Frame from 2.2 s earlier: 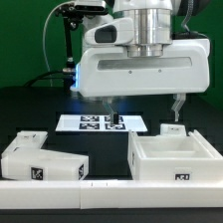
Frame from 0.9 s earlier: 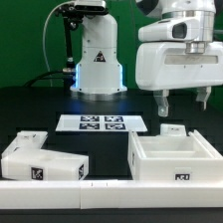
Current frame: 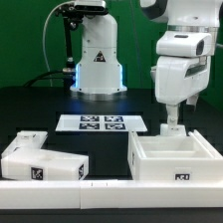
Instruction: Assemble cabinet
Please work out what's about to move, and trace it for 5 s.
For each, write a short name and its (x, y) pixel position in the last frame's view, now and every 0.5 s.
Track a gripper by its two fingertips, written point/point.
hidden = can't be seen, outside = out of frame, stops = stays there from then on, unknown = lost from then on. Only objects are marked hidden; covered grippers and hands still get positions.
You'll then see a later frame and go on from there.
white cabinet door with handle: (174, 132) (174, 132) (174, 132) (174, 132) (174, 132) (174, 132) (174, 132) (173, 132) (169, 130) (167, 126) (167, 123)
gripper: (176, 123)/(189, 114) (175, 124)/(197, 118) (165, 125)/(199, 120) (162, 122)/(202, 124) (167, 120)/(202, 126) (171, 121)/(196, 128) (177, 125)/(183, 136) (178, 128)/(181, 134) (168, 126)/(170, 127) (167, 122)/(170, 123) (160, 118)/(163, 118)

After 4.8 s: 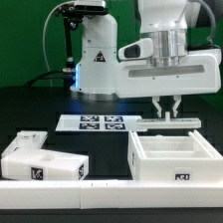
white cabinet door with handle: (169, 123) (166, 124) (169, 121) (173, 120) (172, 122) (167, 124) (169, 124) (171, 124) (174, 126) (175, 127) (180, 134)
gripper: (166, 118)/(169, 118) (160, 118)/(163, 118) (169, 113)/(170, 112) (168, 114)/(168, 113) (166, 116)/(166, 115) (161, 118)/(160, 117) (164, 118)/(163, 117) (165, 119)/(164, 118) (170, 120)/(170, 119) (170, 119)/(170, 119) (174, 128)/(173, 126)

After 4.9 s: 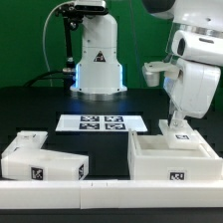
white cabinet door with handle: (180, 134) (179, 136) (188, 145) stops
gripper: (174, 127)/(174, 126) (174, 128)/(173, 127) (181, 139)/(181, 138) (181, 140)/(180, 139) (182, 143)/(178, 137) (172, 119)/(167, 105) (154, 110)/(153, 97) (87, 105)/(97, 93) (93, 105)/(102, 93) (46, 125)/(57, 108) (34, 128)/(44, 113)

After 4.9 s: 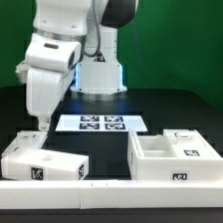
white cabinet door with handle: (24, 144) (24, 144) (24, 144) (26, 143) (34, 139) (47, 133) (57, 126) (67, 120) (83, 118) (100, 114) (112, 114)
gripper: (42, 128)/(52, 111) (19, 129)/(32, 116) (17, 141)/(30, 125) (20, 138)/(28, 128) (31, 130)/(32, 129) (44, 123)/(45, 122) (52, 113)/(54, 113) (59, 113)/(62, 113) (84, 108)/(87, 108) (97, 104)/(99, 105) (119, 108)/(120, 109)

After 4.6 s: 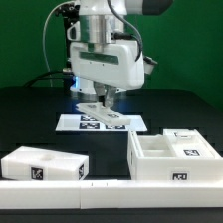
white cabinet door with handle: (103, 114) (114, 115) (125, 116) (138, 116) (150, 114) (149, 113) (144, 114) (143, 116) (140, 119) (142, 120) (140, 121)
gripper: (104, 104)/(105, 105) (120, 108)/(121, 109) (135, 107)/(135, 107) (143, 107)/(143, 107) (152, 106)/(152, 107) (155, 104)/(155, 105) (145, 103)/(145, 104) (145, 106)/(146, 107) (142, 109)/(142, 110) (143, 110)/(144, 111) (141, 111)/(142, 111)

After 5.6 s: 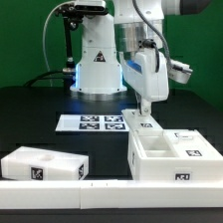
white cabinet door with handle: (143, 123) (143, 125) (144, 127) (146, 129) (150, 135) (156, 144) (157, 145) stops
gripper: (144, 112)/(145, 113) (144, 113)/(145, 114) (145, 116)/(145, 117) (150, 120)/(151, 121) (153, 124)/(153, 125) (158, 133)/(159, 133) (159, 134)/(160, 134) (160, 136)/(161, 136) (157, 134)/(164, 139) (155, 132)/(167, 141) (154, 132)/(167, 142)

